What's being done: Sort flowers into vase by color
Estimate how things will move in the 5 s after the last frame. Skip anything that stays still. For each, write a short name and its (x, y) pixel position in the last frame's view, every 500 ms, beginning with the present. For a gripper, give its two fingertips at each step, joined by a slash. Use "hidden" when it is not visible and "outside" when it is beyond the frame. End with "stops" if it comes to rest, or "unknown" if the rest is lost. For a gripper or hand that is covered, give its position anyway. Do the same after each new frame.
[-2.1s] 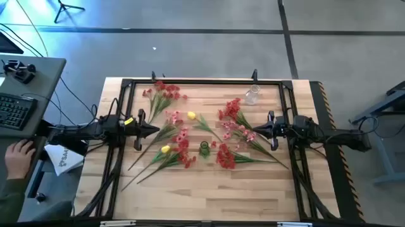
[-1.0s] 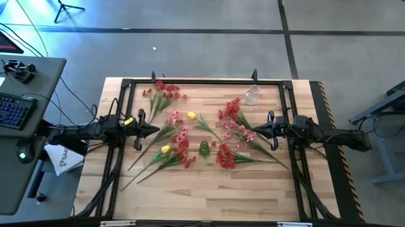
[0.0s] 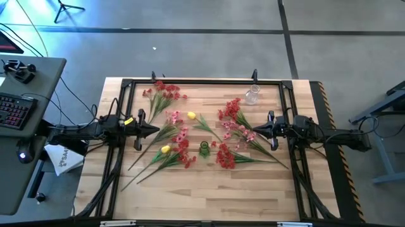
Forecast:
red flower bunch: (237, 117) (237, 117) (237, 117) (237, 117) (237, 117) (237, 117) (237, 116) (237, 112) (229, 88) (254, 59) (260, 54)
robot's left gripper: (160, 130)/(160, 130) (160, 130)/(160, 130) (160, 130)/(160, 130) (160, 129)/(160, 129) (160, 129)/(160, 129) (158, 119)/(158, 119) stops
robot's right gripper: (253, 129)/(253, 129) (253, 129)/(253, 129) (253, 129)/(253, 129) (253, 129)/(253, 129) (255, 120)/(255, 120) (255, 128)/(256, 127) (249, 129)/(252, 125) (248, 125)/(248, 125) (233, 98)/(233, 98) (255, 65)/(255, 65) (253, 66)/(253, 66)

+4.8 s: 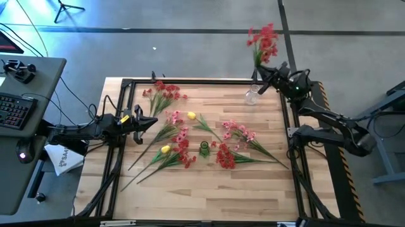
red flower bunch: (261, 52) (258, 57) (255, 61) (252, 65) (261, 67) stops
robot's left gripper: (158, 119)/(158, 119) (158, 118)/(158, 118) (158, 118)/(158, 118) (158, 118)/(158, 118) (157, 116)/(157, 116) (159, 114)/(159, 114) (161, 111)/(161, 111) (170, 117)/(170, 117) (165, 143)/(165, 143) (146, 163)/(147, 164) (145, 167)/(148, 170)
robot's right gripper: (256, 67)/(256, 67) (254, 65)/(254, 65) (255, 70)/(255, 69) (256, 73)/(261, 69) (259, 71)/(265, 65) (259, 74)/(264, 70) (267, 79)/(279, 73) (257, 98)/(264, 90) (233, 136)/(234, 124) stops

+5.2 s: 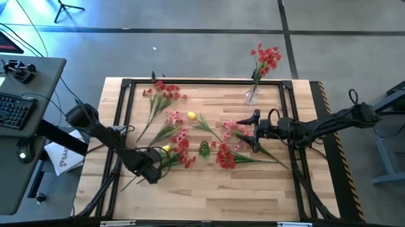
yellow tulip: (154, 161) (154, 157) (165, 149) (195, 138) (210, 132) (210, 133) (203, 130) stops
robot's left gripper: (145, 165)/(147, 167) (144, 160)/(144, 160) (171, 140)/(171, 140) (208, 138)/(208, 138) (208, 139)/(208, 139) (211, 136)/(211, 136) (195, 129)/(196, 134) (162, 143)/(164, 147) (149, 151)/(152, 155) (147, 145)/(150, 148) (144, 144)/(148, 147)

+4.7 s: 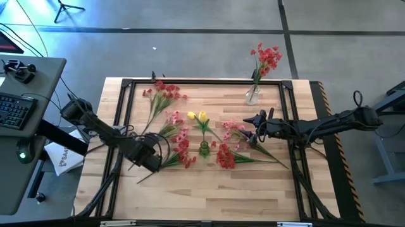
pink flower bunch: (168, 132) (168, 132) (167, 132) (167, 131) (171, 113) (177, 105) (183, 122) (190, 136) (203, 141) (203, 133) (205, 132)
robot's left gripper: (146, 144)/(149, 147) (144, 148)/(147, 151) (143, 147)/(145, 149) (145, 149)/(145, 149) (155, 136)/(155, 136) (170, 129)/(170, 129) (194, 143)/(194, 143) (206, 141)/(206, 141) (207, 139)/(207, 139) (206, 133)/(207, 135) (205, 136)/(206, 142)

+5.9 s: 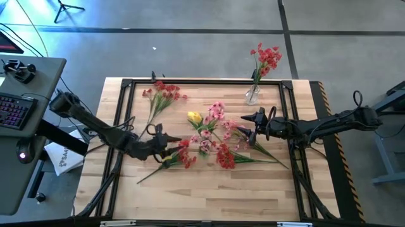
pink flower bunch: (208, 129) (208, 129) (208, 129) (208, 129) (208, 129) (208, 129) (208, 129) (209, 129) (211, 129) (215, 129) (219, 127)
red flower bunch: (175, 159) (175, 159) (175, 159) (175, 158) (175, 158) (168, 162) (164, 159) (165, 144) (167, 129) (159, 136) (162, 144)
robot's left gripper: (181, 140)/(183, 146) (153, 171)/(154, 173) (157, 178)/(158, 180) (148, 180)/(150, 183) (158, 168)/(160, 172) (150, 172)/(151, 175) (149, 174)/(150, 175) (155, 167)/(155, 168) (165, 134)/(165, 134) (165, 154)/(165, 154) (181, 134)/(181, 134)
robot's right gripper: (237, 127)/(241, 118) (237, 125)/(242, 116) (238, 123)/(242, 114) (238, 123)/(242, 114) (238, 124)/(242, 115) (238, 124)/(243, 115) (238, 124)/(243, 115) (238, 124)/(243, 115) (237, 140)/(236, 128) (244, 154)/(240, 140) (225, 148)/(222, 133)

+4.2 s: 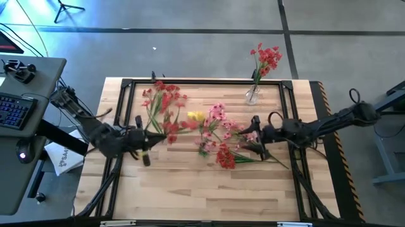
pink flower bunch: (211, 129) (217, 128) (219, 126) (220, 125) stops
red flower bunch: (167, 123) (153, 144) (173, 141) (187, 141) (189, 141) (194, 142) (208, 128) (247, 61) (260, 62) (269, 66) (266, 70)
robot's left gripper: (167, 136)/(167, 136) (168, 148)/(168, 148) (189, 132)/(189, 132) (197, 137)/(197, 137) (198, 136)/(198, 136) (198, 137)/(198, 137) (199, 133)/(199, 138) (177, 121)/(180, 125) (168, 128)/(171, 132) (167, 122)/(171, 125) (169, 121)/(172, 124)
robot's right gripper: (241, 147)/(238, 134) (240, 151)/(236, 136) (212, 148)/(210, 132) (200, 142)/(199, 129) (200, 137)/(199, 131) (194, 139)/(193, 135) (206, 126)/(206, 126) (238, 75)/(238, 75) (250, 81)/(250, 81) (260, 77)/(260, 77) (254, 81)/(256, 81)

